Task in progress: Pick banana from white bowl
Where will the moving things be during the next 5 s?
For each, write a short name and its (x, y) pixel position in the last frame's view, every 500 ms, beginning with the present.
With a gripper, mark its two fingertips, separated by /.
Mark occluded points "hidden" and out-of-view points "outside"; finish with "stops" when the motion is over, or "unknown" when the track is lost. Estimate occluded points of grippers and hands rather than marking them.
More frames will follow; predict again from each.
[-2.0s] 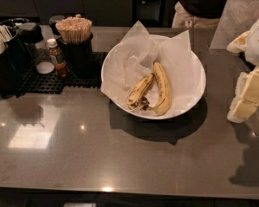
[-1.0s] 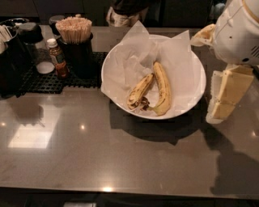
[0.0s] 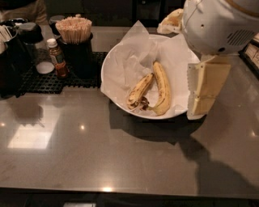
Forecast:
robot gripper: (158, 31)/(192, 118) (155, 26)/(185, 115) (136, 23)/(169, 106) (123, 35)/(156, 106) (123, 49)/(152, 110) (126, 55)/(153, 112) (127, 56)/(155, 111) (128, 52)/(162, 106) (122, 47)/(166, 98) (116, 45)/(165, 94) (117, 45)/(163, 95)

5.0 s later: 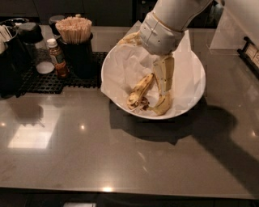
robot gripper: (117, 45)/(163, 95) (118, 50)/(162, 98) (118, 55)/(159, 98) (119, 60)/(155, 96) (120, 65)/(153, 100) (122, 68)/(152, 103) (126, 68)/(155, 105) (130, 63)/(155, 99) (125, 63)/(147, 92) (120, 66)/(140, 92) (121, 70)/(141, 95)

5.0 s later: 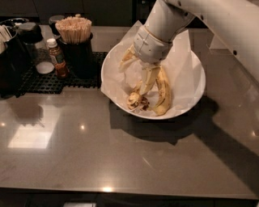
brown-spotted banana: (140, 93) (140, 93) (140, 93) (140, 93) (140, 93) (140, 93) (140, 93) (139, 91) (140, 88) (142, 85) (145, 78)
long yellow banana: (163, 91) (163, 91) (163, 91) (163, 91) (163, 91) (163, 91) (163, 91) (163, 91) (164, 94) (165, 96) (163, 97)
robot gripper: (121, 70)/(141, 95) (122, 75)/(143, 96) (124, 80)/(144, 97) (126, 80)/(145, 98) (128, 79)/(147, 99) (128, 82)/(146, 99) (127, 82)/(145, 99) (130, 86)/(144, 97) (133, 83)/(147, 93) (136, 80)/(150, 90) (139, 70)/(154, 82)

